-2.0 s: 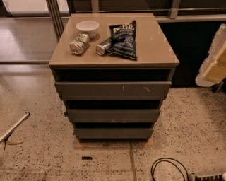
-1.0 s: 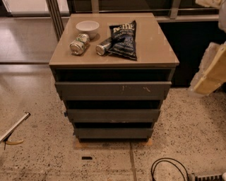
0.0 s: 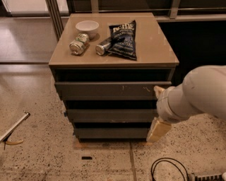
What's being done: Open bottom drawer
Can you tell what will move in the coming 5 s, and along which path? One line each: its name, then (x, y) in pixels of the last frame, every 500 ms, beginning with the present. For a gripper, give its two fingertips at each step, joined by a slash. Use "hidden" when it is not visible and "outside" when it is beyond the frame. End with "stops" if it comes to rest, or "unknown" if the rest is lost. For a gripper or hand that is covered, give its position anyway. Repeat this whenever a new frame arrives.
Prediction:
robot gripper: (155, 87)/(149, 141) (149, 106)/(142, 151) (148, 106)/(141, 149) (149, 113)/(143, 152) (151, 119)/(145, 156) (150, 125)/(146, 158) (145, 129)/(144, 158) (138, 132)/(141, 160) (137, 135)/(139, 162) (134, 136)/(135, 163) (127, 136)/(127, 162)

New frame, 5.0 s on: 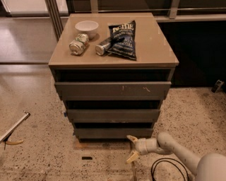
robot gripper: (127, 136)/(127, 162) (124, 132)/(122, 157) (123, 131)/(121, 157) (123, 128)/(120, 153) (124, 125)/(119, 149) (124, 123)/(117, 146) (124, 122)/(115, 145) (124, 124)/(116, 143) (123, 128)/(117, 141) (121, 132)/(119, 139) (120, 133)/(119, 139)

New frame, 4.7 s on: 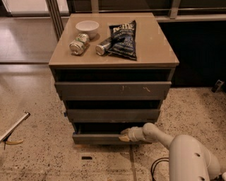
grey drawer: (113, 134) (113, 134) (113, 135) (113, 135) (113, 135) (113, 136) (113, 136) (113, 138) (114, 140) (114, 143) (114, 144)
robot gripper: (121, 133)/(119, 138) (120, 134)/(119, 139) (121, 134)/(119, 141) (127, 133)/(120, 148) (130, 132)/(121, 155) (129, 133)/(121, 155) (129, 135)/(122, 153) (128, 139)/(123, 153) (128, 144)/(124, 157) (128, 149)/(125, 160) (130, 148)/(125, 162)

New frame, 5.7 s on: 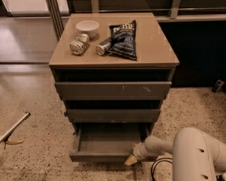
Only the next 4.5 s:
grey drawer: (113, 143) (113, 143) (113, 144) (113, 146) (113, 148) (113, 151) (113, 153) stops
robot gripper: (133, 144)/(125, 164) (134, 145)/(126, 168) (135, 146)/(127, 171) (134, 152)/(128, 172) (132, 158)/(128, 173) (132, 164)/(129, 177) (132, 168)/(130, 179) (132, 168)/(130, 180) (134, 164)/(130, 180) (135, 161)/(130, 180)

